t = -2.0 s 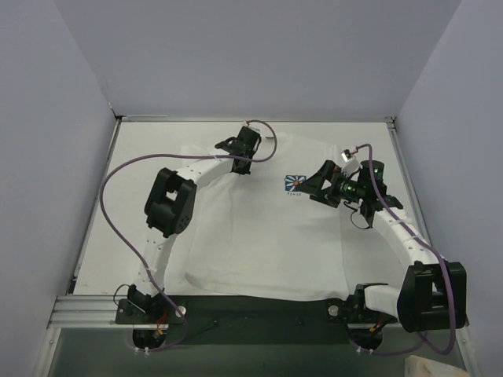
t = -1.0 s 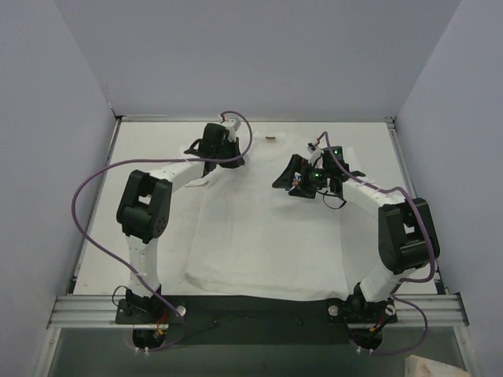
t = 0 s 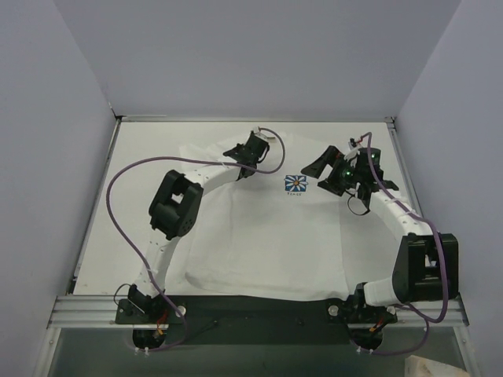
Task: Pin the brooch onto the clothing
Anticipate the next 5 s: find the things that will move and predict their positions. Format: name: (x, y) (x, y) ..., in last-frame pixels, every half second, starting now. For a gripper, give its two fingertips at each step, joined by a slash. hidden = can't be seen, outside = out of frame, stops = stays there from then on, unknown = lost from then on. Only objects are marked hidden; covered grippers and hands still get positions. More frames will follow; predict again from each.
white T-shirt with daisy print: (268, 213) (268, 213) (268, 213) (270, 215) (272, 217) (273, 218) (274, 218) (274, 218) (273, 218) (274, 220) (274, 223)
robot's left gripper: (233, 167)/(233, 167) (242, 170)/(242, 170) (246, 170)/(246, 170) (244, 163)/(244, 163) (245, 159)/(245, 159) (248, 157)/(248, 157) (248, 158)/(248, 158) (248, 156)/(248, 156) (246, 153)/(246, 153) (251, 163)/(251, 163) (252, 166)/(252, 166)
robot's right gripper: (303, 170)/(319, 183) (305, 170)/(321, 184) (304, 171)/(320, 185) (296, 173)/(314, 185) (260, 173)/(276, 180) (253, 163)/(265, 168) (255, 167)/(258, 169) (254, 167)/(256, 168) (258, 166)/(268, 170) (265, 156)/(277, 154) (258, 161)/(264, 157)

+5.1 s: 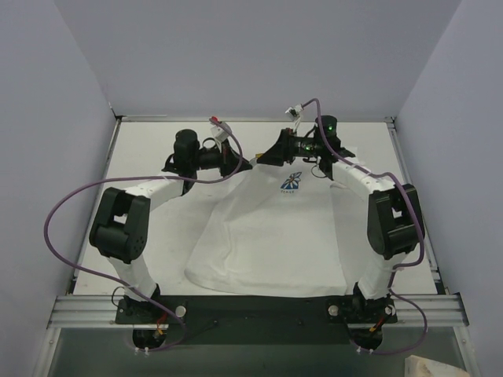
small round brooch: (253, 162) (252, 161) (252, 161) (251, 159) (251, 159) (251, 159) (251, 159) (250, 158) (250, 157) (248, 155) (247, 153)
robot's left gripper: (252, 165)/(252, 165) (250, 165)/(250, 165) (248, 164)/(248, 164) (248, 162)/(248, 162) (248, 162)/(248, 162) (248, 162)/(248, 162) (248, 162)/(248, 162) (248, 162)/(248, 162) (248, 161)/(248, 161) (246, 159)/(246, 159) (245, 157)/(245, 157)
robot's right gripper: (258, 160)/(262, 157) (255, 161)/(257, 160) (254, 176)/(258, 173) (253, 171)/(256, 169) (253, 167)/(257, 166) (255, 161)/(258, 160) (253, 163)/(258, 161) (252, 160)/(255, 158) (250, 159)/(252, 158) (249, 156)/(251, 156) (248, 155)/(250, 154)

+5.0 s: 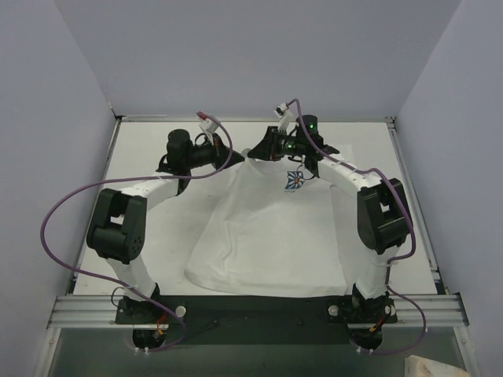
small round brooch: (247, 153) (255, 159) (258, 165) (257, 163) (256, 163) (257, 164) (259, 165) (259, 164) (261, 162) (260, 160) (260, 157)
robot's left gripper: (245, 158)/(245, 158) (252, 162)/(252, 162) (255, 168)/(255, 168) (253, 165)/(253, 165) (253, 166)/(253, 166) (253, 167)/(253, 167) (255, 167)/(255, 167) (257, 166)/(257, 166) (258, 164)/(258, 164) (255, 162)/(255, 162) (255, 160)/(255, 160)
robot's right gripper: (248, 155)/(250, 154) (262, 159)/(270, 158) (262, 161)/(267, 157) (271, 149)/(273, 144) (257, 170)/(261, 162) (258, 175)/(260, 170) (256, 172)/(258, 170) (256, 171)/(258, 169) (259, 167)/(260, 166) (258, 162)/(259, 161) (259, 160)/(260, 160)

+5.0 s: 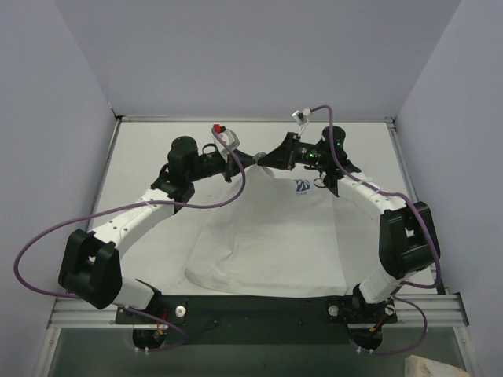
white T-shirt with daisy print: (275, 225) (274, 225) (272, 223) (260, 215) (257, 212) stops
small round brooch: (260, 157) (255, 158) (239, 150) (222, 139) (218, 142) stops
robot's left gripper: (255, 160)/(255, 160) (251, 160)/(251, 160) (236, 157)/(236, 157) (221, 143)/(221, 143) (205, 138)/(223, 137) (192, 135)/(213, 132) (184, 179)/(206, 175) (168, 212)/(191, 202) (162, 240)/(185, 228) (171, 262)/(194, 251) (167, 265)/(189, 255)
robot's right gripper: (259, 160)/(260, 160) (261, 156)/(263, 155) (266, 155)/(275, 152) (268, 172)/(281, 171) (279, 199)/(300, 201) (293, 200)/(318, 203) (310, 213)/(337, 222) (323, 228)/(350, 241) (319, 245)/(342, 257) (315, 259)/(333, 269) (318, 266)/(325, 269)

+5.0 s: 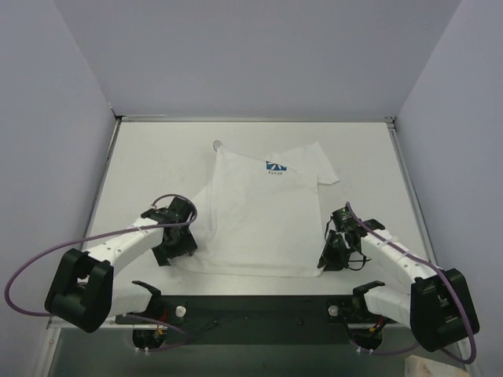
white T-shirt with daisy print: (256, 212) (255, 214) (252, 221) (248, 227) (245, 207) (247, 130) (253, 106) (248, 176) (248, 185) (248, 191) (249, 196)
small round brooch: (218, 145) (218, 145) hidden hidden hidden hidden hidden (214, 145) (213, 151) (214, 156) (213, 160)
robot's left gripper: (169, 264)/(189, 254) (187, 237)/(187, 237) (176, 121)/(176, 121) (130, 103)/(130, 103) (186, 92)/(186, 92) (182, 29)/(182, 29) (174, 98)/(174, 98) (183, 223)/(183, 223) (182, 245)/(182, 245) (181, 254)/(181, 254) (183, 265)/(183, 265)
robot's right gripper: (319, 266)/(324, 269) (317, 250)/(319, 252) (321, 155)/(323, 156) (363, 159)/(365, 157) (339, 117)/(342, 117) (340, 47)/(342, 48) (337, 104)/(339, 105) (320, 229)/(322, 231) (321, 245)/(323, 246) (322, 256)/(324, 258) (325, 263)/(327, 264)

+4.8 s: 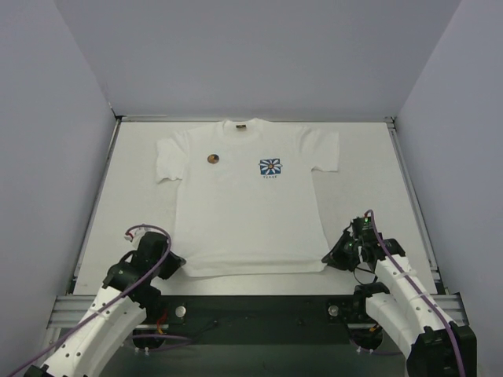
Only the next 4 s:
robot's left gripper: (183, 262)/(183, 262) (182, 269)/(182, 268) (175, 269)/(181, 264) (168, 274)/(187, 258) (163, 257)/(184, 241) (171, 224)/(193, 212) (185, 178)/(210, 173) (188, 158)/(215, 158) (188, 164)/(214, 164)
robot's right gripper: (324, 261)/(326, 262) (323, 264)/(329, 269) (315, 264)/(332, 276) (310, 255)/(333, 270) (309, 237)/(333, 251) (307, 222)/(332, 234) (306, 197)/(330, 209) (319, 179)/(345, 189) (326, 174)/(352, 184)

